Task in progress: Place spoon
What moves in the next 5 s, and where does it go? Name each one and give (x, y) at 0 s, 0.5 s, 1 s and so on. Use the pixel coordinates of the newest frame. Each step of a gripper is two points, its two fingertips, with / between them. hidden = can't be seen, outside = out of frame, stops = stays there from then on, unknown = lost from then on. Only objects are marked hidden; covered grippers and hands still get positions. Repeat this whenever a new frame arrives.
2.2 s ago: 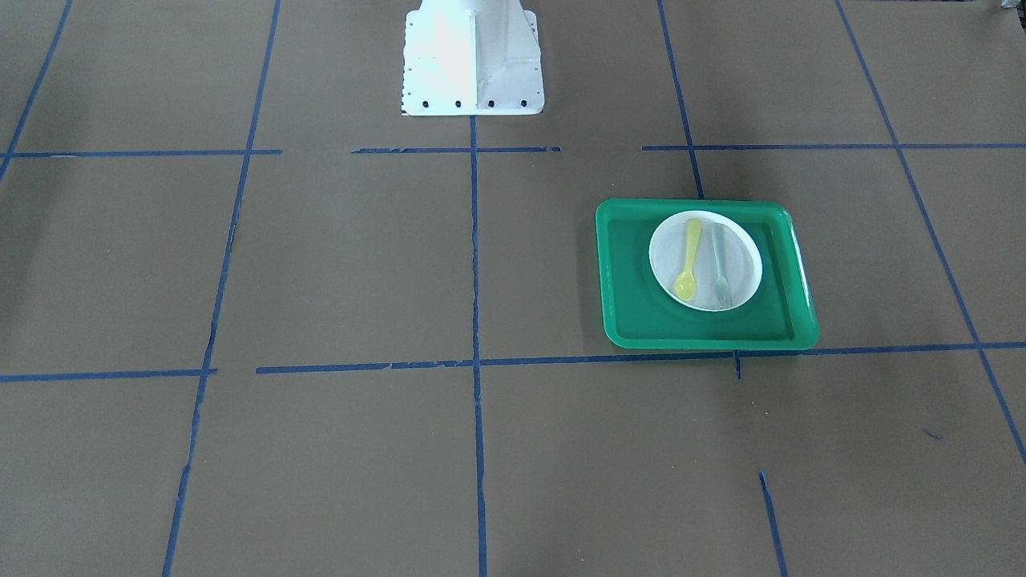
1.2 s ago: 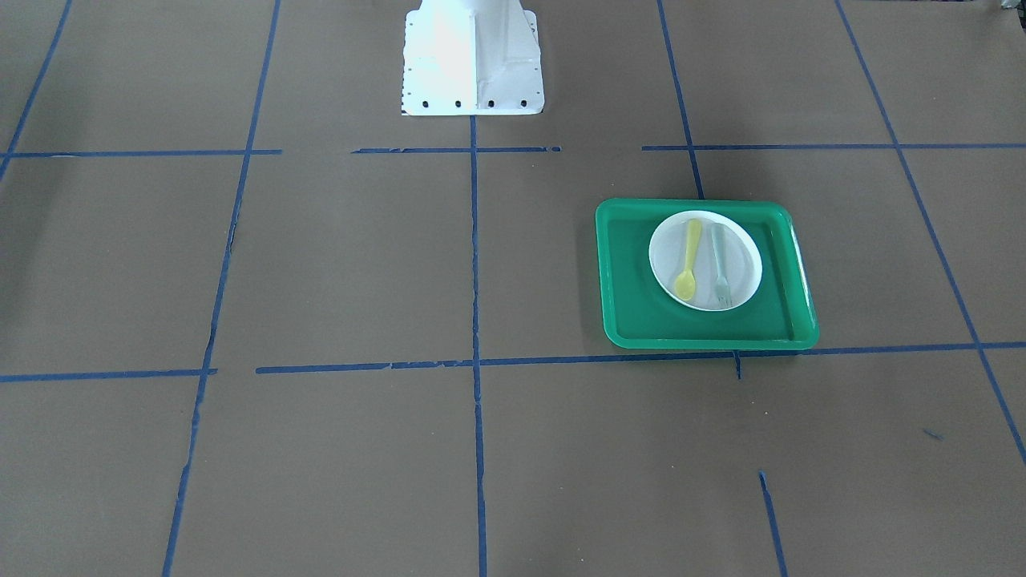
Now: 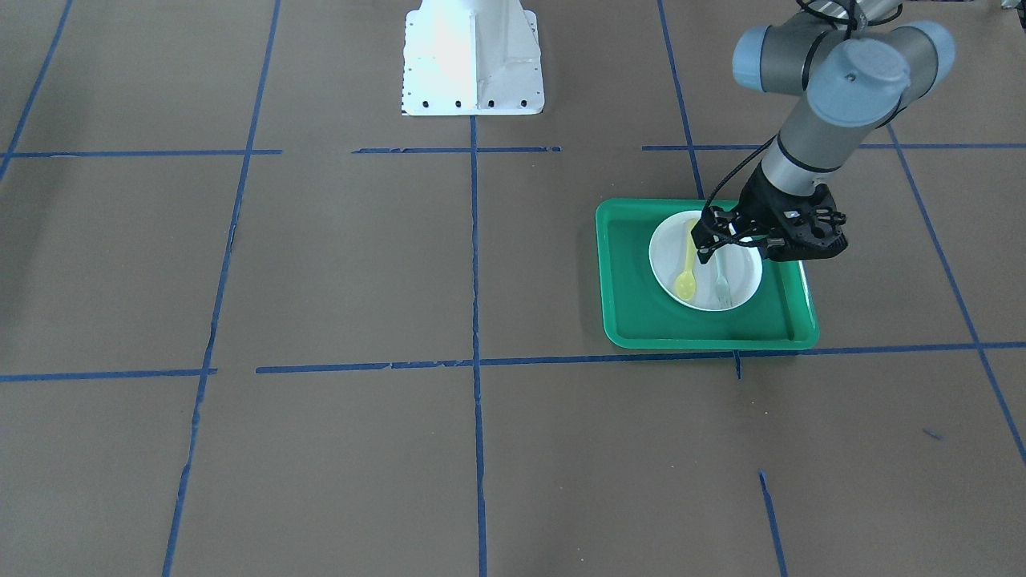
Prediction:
yellow plastic spoon: (689, 264) (689, 264) (689, 264) (689, 264) (690, 264) (694, 261) (691, 258) (663, 256) (635, 255) (629, 261) (624, 264)
robot's left gripper: (763, 260)/(706, 264) (726, 273)/(674, 277) (716, 270)/(671, 273) (711, 270)/(671, 272) (703, 271)/(675, 272) (698, 270)/(689, 271) (698, 258)/(689, 258) (676, 242)/(666, 242) (637, 260)/(628, 260) (628, 267)/(619, 268) (637, 267)/(616, 267)

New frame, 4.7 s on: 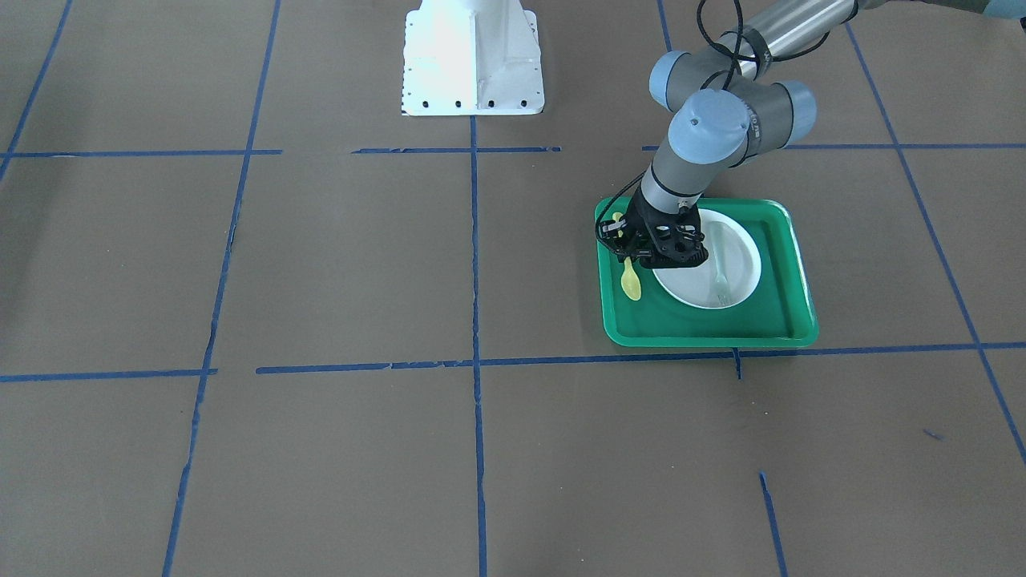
robot's left gripper: (629, 268)/(620, 268) (644, 265)/(608, 265) (680, 238)/(621, 239) (791, 223)/(719, 219) (997, 231)/(914, 218) outside outside outside outside outside outside

